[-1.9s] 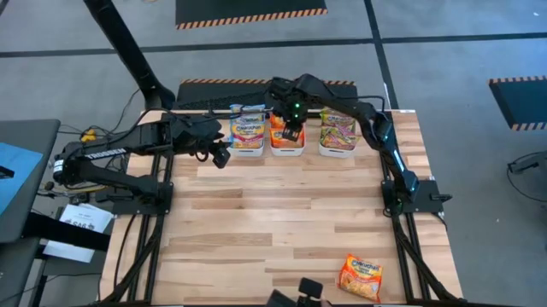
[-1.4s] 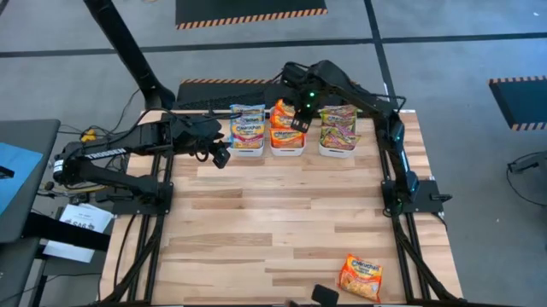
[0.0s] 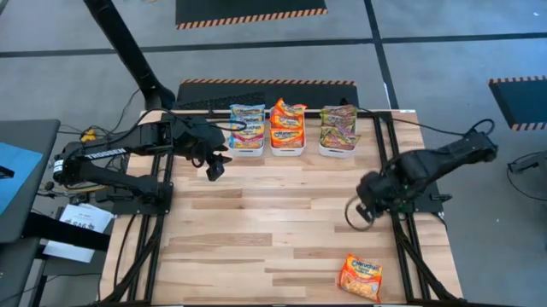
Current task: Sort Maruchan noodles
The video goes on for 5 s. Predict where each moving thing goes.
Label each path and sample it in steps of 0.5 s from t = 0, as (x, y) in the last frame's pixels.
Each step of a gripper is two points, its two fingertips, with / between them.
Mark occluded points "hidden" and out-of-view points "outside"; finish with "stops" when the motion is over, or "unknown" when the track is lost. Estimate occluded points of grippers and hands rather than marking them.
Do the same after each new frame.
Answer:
orange Maruchan noodle packet: (361, 278) (361, 278) (361, 278) (361, 278) (361, 278) (356, 274) (343, 251) (322, 216) (303, 176) (289, 126) (287, 126)
robot's left gripper: (228, 149)/(232, 158) (229, 151)/(232, 160) (229, 153)/(232, 162) (229, 153)/(232, 162) (229, 153)/(232, 162) (229, 153)/(232, 162) (228, 149)/(231, 159) (226, 140)/(229, 150) (222, 131)/(226, 140) (217, 124)/(222, 132) (212, 118)/(218, 125)
robot's right gripper: (372, 217)/(381, 211) (369, 249)/(380, 242) (368, 264)/(378, 256) (368, 273)/(377, 264) (364, 272)/(371, 265) (364, 267)/(365, 267) (352, 261)/(352, 261) (325, 229)/(325, 229) (305, 175)/(305, 175) (296, 133)/(296, 133) (297, 121)/(297, 121)

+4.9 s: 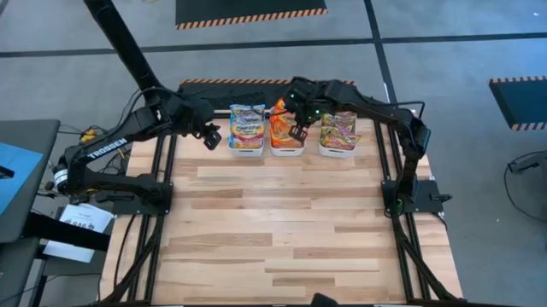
orange Maruchan noodle packet: (287, 125) (286, 130) (287, 134) stops
robot's left gripper: (213, 119)/(219, 126) (211, 117)/(217, 123) (211, 117)/(217, 123) (211, 117)/(217, 124) (211, 117)/(217, 123) (211, 117)/(217, 123) (211, 117)/(217, 123) (213, 121)/(219, 128) (207, 142)/(210, 149) (202, 158)/(203, 166) (211, 162)/(212, 169)
robot's right gripper: (298, 121)/(298, 121) (294, 128)/(294, 128) (292, 133)/(292, 133) (293, 137)/(296, 131) (290, 138)/(295, 131) (286, 149)/(291, 143) (287, 150)/(292, 144) (284, 138)/(289, 132) (264, 127)/(265, 116) (278, 135)/(280, 125) (299, 129)/(298, 117)

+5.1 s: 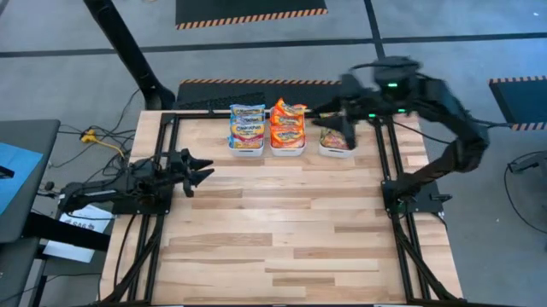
robot's right gripper: (312, 125)/(311, 113) (366, 135)/(365, 122) (360, 163)/(359, 151) (351, 175)/(350, 166) (342, 180)/(342, 171) (344, 192)/(341, 183) stops

